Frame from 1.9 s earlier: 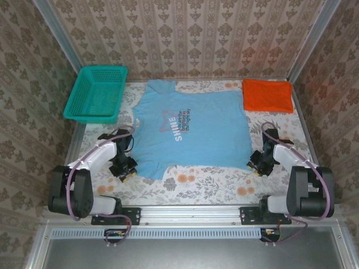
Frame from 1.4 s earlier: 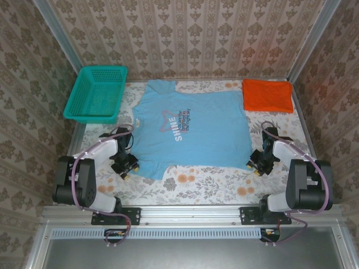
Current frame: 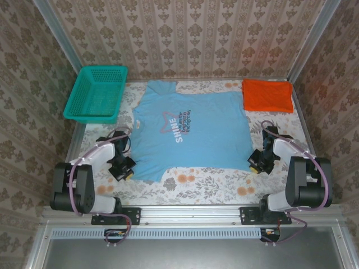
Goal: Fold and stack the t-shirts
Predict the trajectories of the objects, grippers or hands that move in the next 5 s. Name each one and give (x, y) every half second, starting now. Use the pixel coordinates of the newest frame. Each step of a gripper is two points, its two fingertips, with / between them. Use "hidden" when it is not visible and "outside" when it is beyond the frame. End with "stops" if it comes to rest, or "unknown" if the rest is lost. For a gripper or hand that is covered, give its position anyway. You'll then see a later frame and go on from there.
light blue t-shirt: (188, 132) (187, 132) (187, 126) (187, 124) (187, 122) (186, 124) (184, 131) (181, 144) stops
robot's left gripper: (129, 177)/(129, 177) (129, 183)/(129, 183) (130, 148)/(130, 148) (136, 120)/(136, 120) (128, 121)/(134, 118) (145, 146)/(147, 145) (136, 158)/(140, 156) (122, 169)/(131, 165) (126, 165)/(128, 164) (127, 171)/(129, 169) (127, 171)/(129, 169)
robot's right gripper: (252, 170)/(252, 170) (252, 169)/(252, 170) (252, 143)/(252, 143) (248, 131)/(249, 131) (251, 125)/(255, 130) (236, 142)/(239, 145) (238, 153)/(243, 158) (241, 159)/(249, 166) (175, 147)/(181, 147) (146, 164)/(151, 161) (141, 163)/(144, 161)

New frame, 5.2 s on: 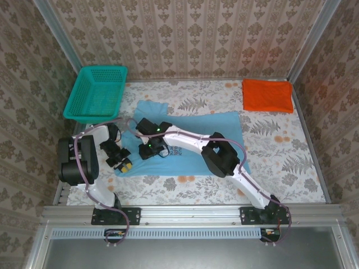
robot's left gripper: (127, 171)/(129, 169) (125, 171)/(128, 169) (127, 152)/(131, 150) (135, 166)/(137, 165) (134, 171)/(138, 170) (135, 128)/(143, 125) (140, 102)/(149, 101) (133, 103)/(140, 101) (136, 106)/(142, 105) (138, 105)/(140, 105) (140, 105)/(140, 105)
robot's right gripper: (144, 156)/(148, 155) (161, 133)/(167, 132) (214, 136)/(221, 139) (231, 165)/(236, 168) (237, 174)/(242, 178) (238, 147)/(245, 154) (240, 115)/(248, 123) (236, 112)/(244, 118) (236, 112)/(242, 119) (236, 114)/(243, 120) (238, 116)/(244, 121)

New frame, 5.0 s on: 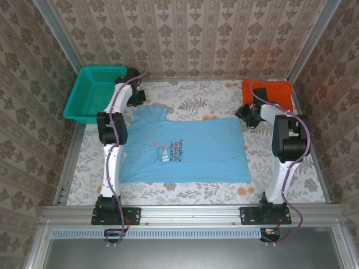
light blue t-shirt: (182, 150) (182, 150) (182, 150) (182, 150) (182, 150) (182, 150) (182, 149) (182, 149) (182, 154) (184, 158) (185, 159)
robot's left gripper: (140, 105)/(140, 105) (147, 102)/(147, 102) (145, 101)/(145, 101) (144, 102)/(144, 102) (143, 101)/(143, 101) (143, 100)/(143, 100) (141, 100)/(141, 100) (138, 102)/(138, 102) (136, 123)/(136, 123) (119, 144)/(127, 144) (125, 130)/(131, 129)
robot's right gripper: (238, 116)/(244, 121) (238, 114)/(242, 117) (238, 114)/(240, 116) (236, 113)/(239, 116) (236, 114)/(239, 116) (237, 116)/(238, 117) (236, 117)/(236, 117) (239, 118)/(239, 118) (245, 133)/(245, 133) (248, 140)/(250, 141) (242, 138)/(246, 142)

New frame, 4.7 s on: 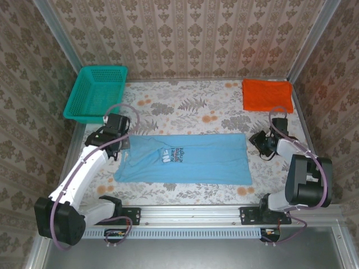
robot's left gripper: (112, 142)/(122, 140) (133, 136)/(138, 136) (130, 138)/(135, 138) (133, 130)/(138, 130) (135, 133)/(139, 133) (135, 136)/(140, 136) stops
robot's right gripper: (251, 141)/(255, 146) (231, 136)/(234, 139) (230, 136)/(233, 139) (228, 120)/(234, 125) (164, 126)/(168, 127) (154, 131)/(158, 132) (153, 136)/(157, 136) (156, 138)/(156, 138) (158, 143)/(158, 143) (163, 154)/(164, 153) (167, 159)/(169, 158)

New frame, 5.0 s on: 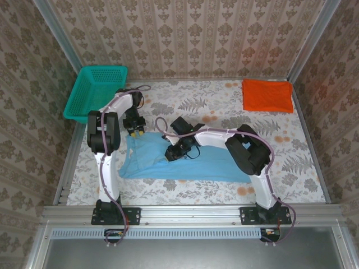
light blue t-shirt: (188, 156) (188, 156) (188, 156) (196, 151) (208, 142) (212, 136) (202, 135) (184, 134) stops
robot's left gripper: (135, 136)/(139, 135) (136, 133)/(141, 131) (148, 133)/(154, 132) (155, 135)/(160, 132) (186, 101)/(191, 98) (201, 96)/(209, 90) (159, 94)/(172, 86) (129, 124)/(142, 117) (138, 159)/(147, 154) (147, 183)/(155, 178) (149, 184)/(155, 181)
robot's right gripper: (167, 159)/(169, 158) (180, 150)/(185, 149) (230, 132)/(236, 135) (234, 142)/(240, 146) (235, 142)/(243, 146) (212, 157)/(219, 159) (195, 157)/(201, 160) (157, 156)/(166, 158) (177, 151)/(186, 153) (204, 176)/(212, 179) (203, 180)/(208, 182)

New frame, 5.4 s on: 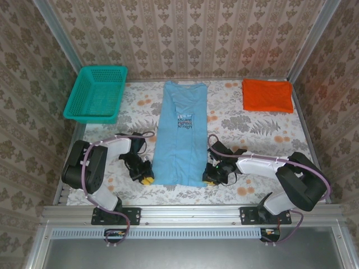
light blue t-shirt: (182, 136) (182, 135) (182, 132) (183, 120) (183, 116) (183, 114) (183, 115) (183, 116) (183, 126) (182, 133) (185, 132)
robot's left gripper: (150, 183)/(152, 182) (152, 180)/(152, 180) (153, 181)/(153, 181) (158, 138)/(158, 138) (159, 120)/(159, 120) (158, 117)/(161, 115) (155, 115)/(159, 113) (164, 144)/(166, 143) (159, 163)/(163, 162) (162, 132)/(166, 131) (158, 132)/(162, 131)
robot's right gripper: (204, 182)/(206, 182) (205, 181)/(205, 181) (208, 178)/(208, 179) (205, 140)/(206, 140) (205, 121)/(206, 121) (204, 115)/(208, 119) (209, 120)/(211, 123) (200, 138)/(200, 139) (200, 156)/(203, 158) (200, 138)/(203, 141) (204, 132)/(208, 137)

